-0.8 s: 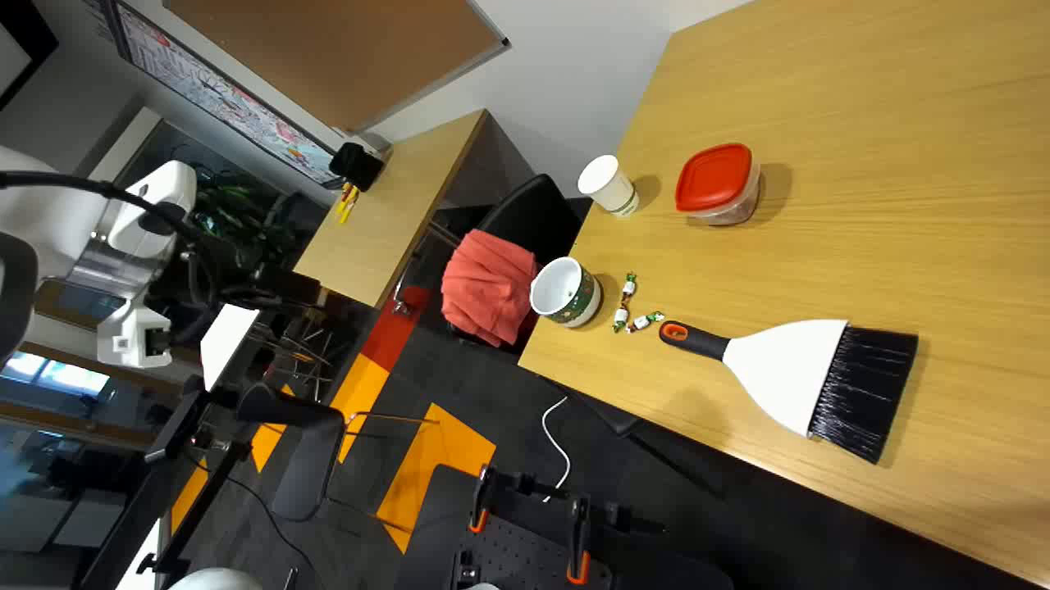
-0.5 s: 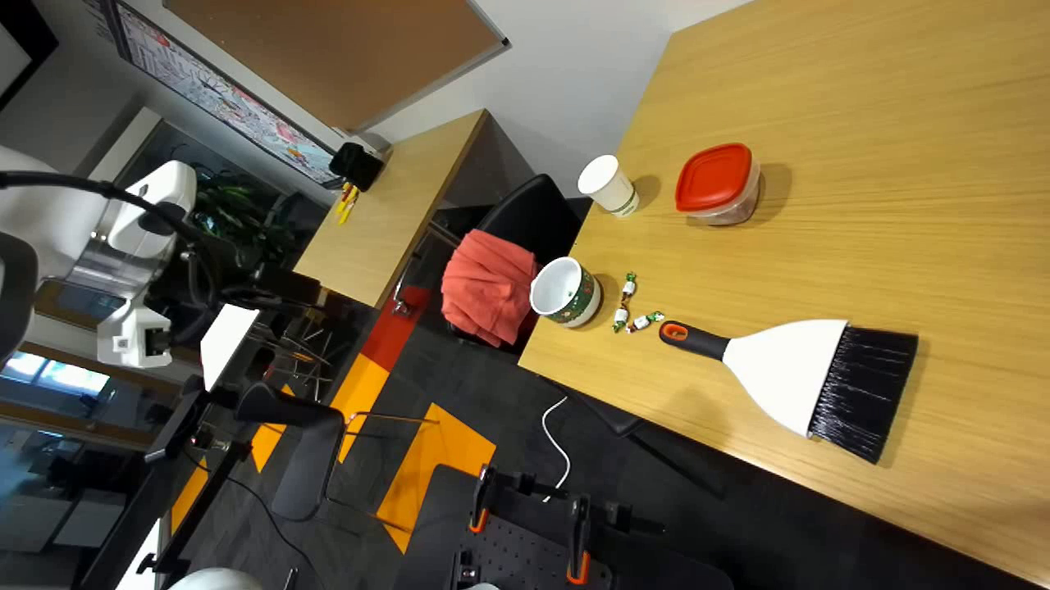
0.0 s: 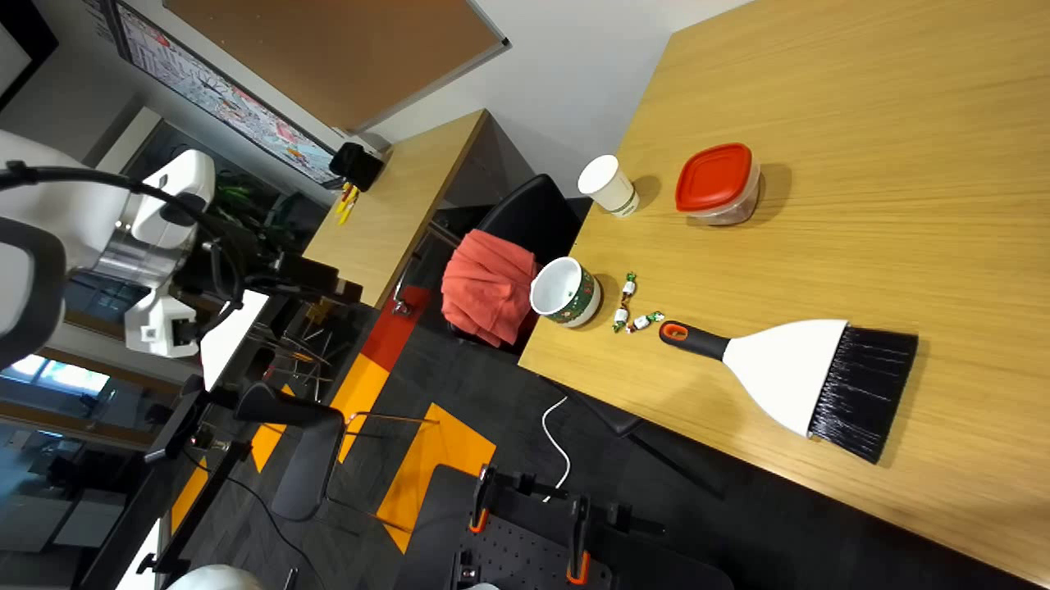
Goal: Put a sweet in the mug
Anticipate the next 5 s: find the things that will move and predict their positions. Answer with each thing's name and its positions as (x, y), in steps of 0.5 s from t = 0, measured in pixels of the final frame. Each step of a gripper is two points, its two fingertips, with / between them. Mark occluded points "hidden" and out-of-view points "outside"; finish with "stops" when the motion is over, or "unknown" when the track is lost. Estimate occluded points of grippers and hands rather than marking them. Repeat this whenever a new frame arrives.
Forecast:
gripper: (361, 291)/(324, 294) (480, 279)/(443, 277) (545, 299)/(509, 290) (546, 298)/(510, 287) (570, 299)/(534, 282) (612, 306)/(575, 289) (636, 293)/(600, 278) (640, 282)/(615, 272) (635, 287)/(611, 275) (640, 292)/(620, 281) (638, 293)/(630, 288)

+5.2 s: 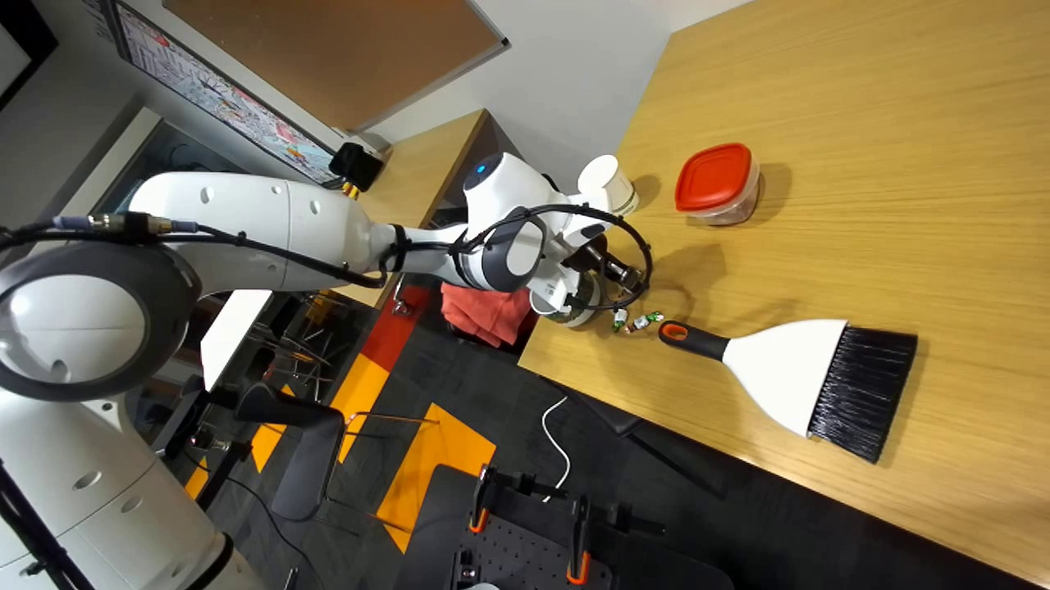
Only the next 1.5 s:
green and white wrapped sweet: (632, 288) (569, 257) (515, 275) (530, 281)
gripper: (636, 287)/(628, 283) (576, 260)/(567, 257) (521, 275)/(512, 274) (534, 282)/(524, 281)

